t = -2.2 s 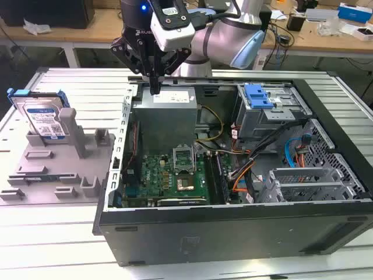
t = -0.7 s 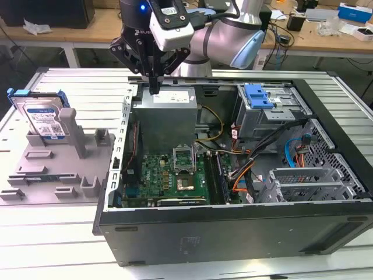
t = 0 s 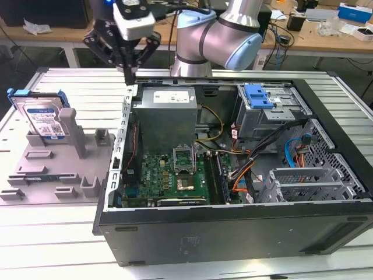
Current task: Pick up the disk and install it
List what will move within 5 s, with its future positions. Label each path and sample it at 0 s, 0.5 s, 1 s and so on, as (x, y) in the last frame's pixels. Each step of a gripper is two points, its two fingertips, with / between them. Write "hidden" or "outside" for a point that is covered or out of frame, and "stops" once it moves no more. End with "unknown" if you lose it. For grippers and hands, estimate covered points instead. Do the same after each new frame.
gripper: (129, 87)/(128, 87) (115, 86)/(115, 86) (96, 85)/(96, 85) (80, 83)/(80, 83) (67, 81)/(67, 81) (52, 80)/(51, 80) (42, 80)/(41, 80) stops

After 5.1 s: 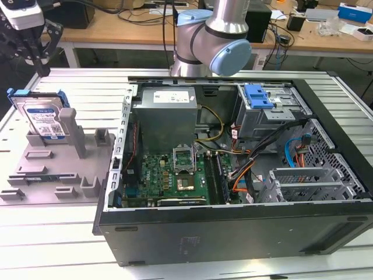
gripper: (41, 80)/(41, 80) (40, 80)/(40, 80) (40, 80)/(39, 80) (39, 80)/(39, 80) (41, 80)/(36, 81) (47, 77)/(29, 84) (46, 76)/(28, 85) (45, 76)/(28, 85) (44, 76)/(29, 86) (44, 76)/(31, 87) (47, 76)/(36, 87)

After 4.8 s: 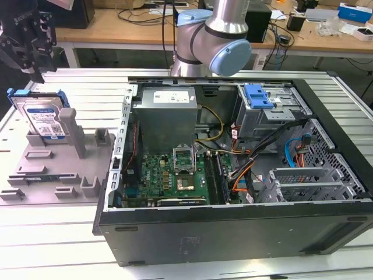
gripper: (47, 76)/(35, 87) (47, 77)/(36, 87) (46, 77)/(37, 88) (42, 75)/(33, 86) (31, 76)/(22, 87) (25, 78)/(16, 89) (24, 81)/(15, 92) (21, 85)/(13, 96) (21, 88)/(14, 100) stops

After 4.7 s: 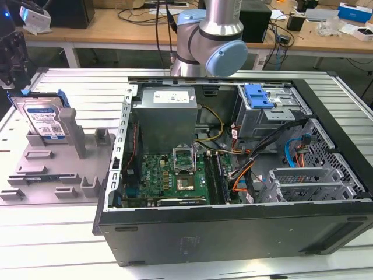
gripper: (22, 91)/(15, 102) (22, 91)/(15, 102) (23, 92)/(16, 103) (24, 94)/(17, 105) (25, 96)/(18, 107) (24, 97)/(17, 109) (25, 98)/(18, 110) (27, 98)/(20, 109) (27, 99)/(21, 110) stops

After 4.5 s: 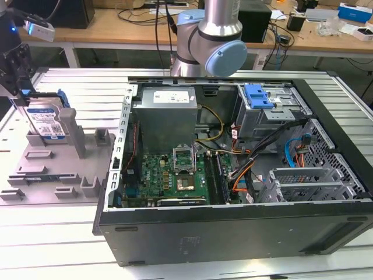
gripper: (27, 100)/(20, 111) (27, 102)/(21, 113) (28, 103)/(21, 114) (28, 104)/(22, 115) (29, 104)/(22, 116) (29, 105)/(23, 116) (29, 105)/(23, 116) stops

